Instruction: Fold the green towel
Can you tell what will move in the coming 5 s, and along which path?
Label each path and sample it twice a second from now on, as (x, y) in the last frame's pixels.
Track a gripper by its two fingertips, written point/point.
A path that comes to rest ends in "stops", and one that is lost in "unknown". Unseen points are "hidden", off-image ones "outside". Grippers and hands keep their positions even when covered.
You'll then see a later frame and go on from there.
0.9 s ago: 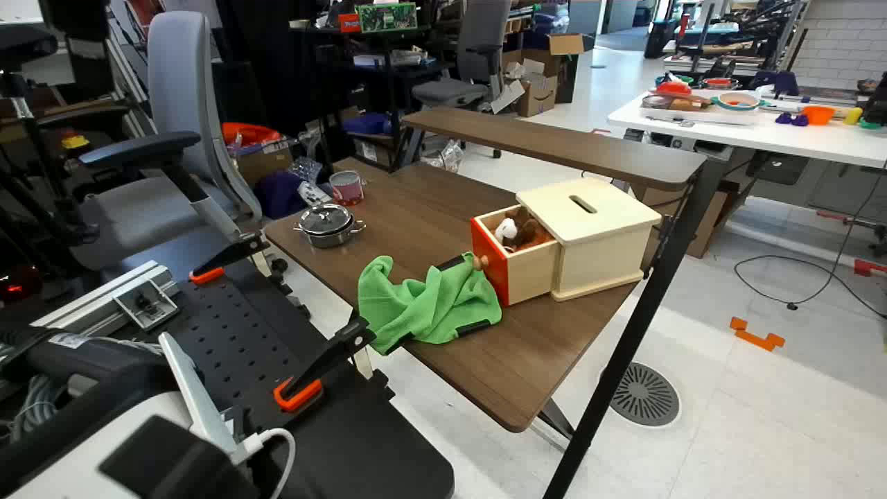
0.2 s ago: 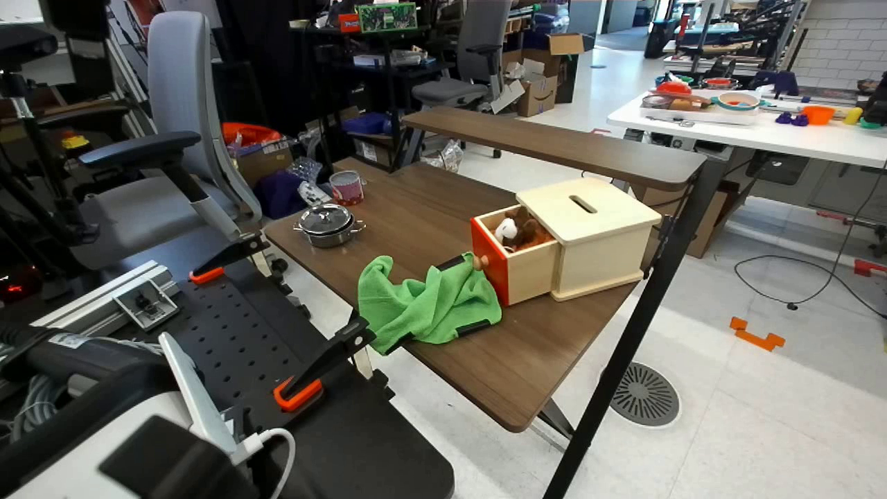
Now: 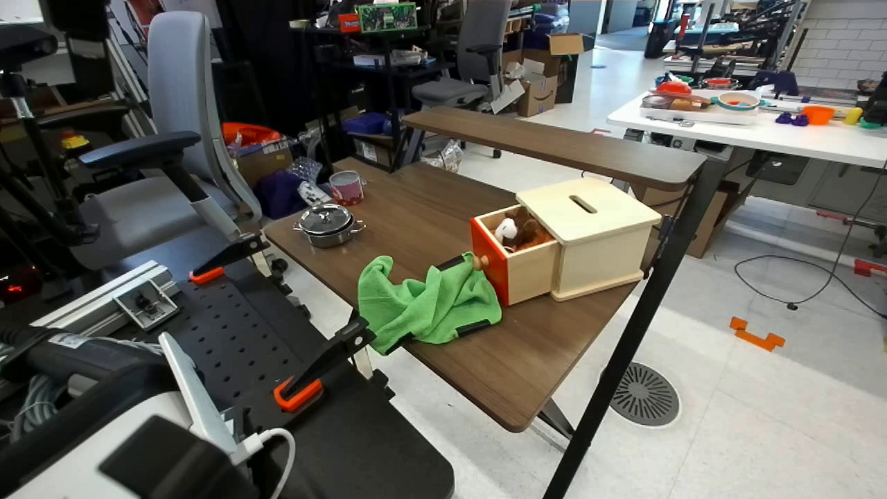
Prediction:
gripper: (97, 87)/(94, 53) (132, 91)/(127, 57) (285, 138)/(270, 104) (385, 236)/(364, 191) (472, 284)/(445, 234) (520, 346)/(492, 291) (500, 381)/(477, 325) (489, 377)/(476, 346) (475, 357)/(458, 319) (471, 352)/(448, 304) (458, 343)/(438, 293)

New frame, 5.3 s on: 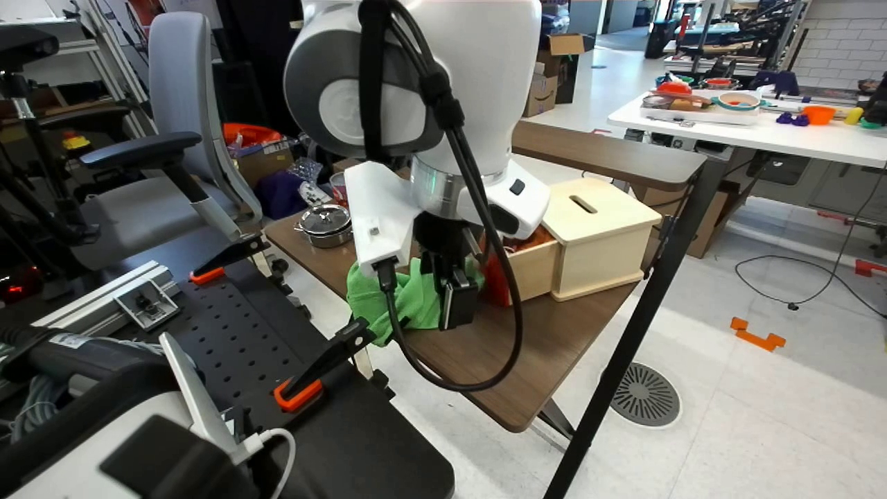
green towel: (410, 298) (410, 298) (410, 297) (413, 298) (417, 299) (415, 295) (407, 281) (399, 249) (385, 253) (379, 261) (383, 262)
gripper: (445, 327)/(427, 276) (442, 321)/(425, 269) (459, 326)/(441, 276) (469, 343)/(458, 305) (467, 324)/(464, 316) (465, 317)/(464, 315) (436, 271)/(435, 270) (403, 213)/(402, 212) (373, 225)/(373, 224) (373, 242)/(372, 241) (396, 255)/(390, 245)

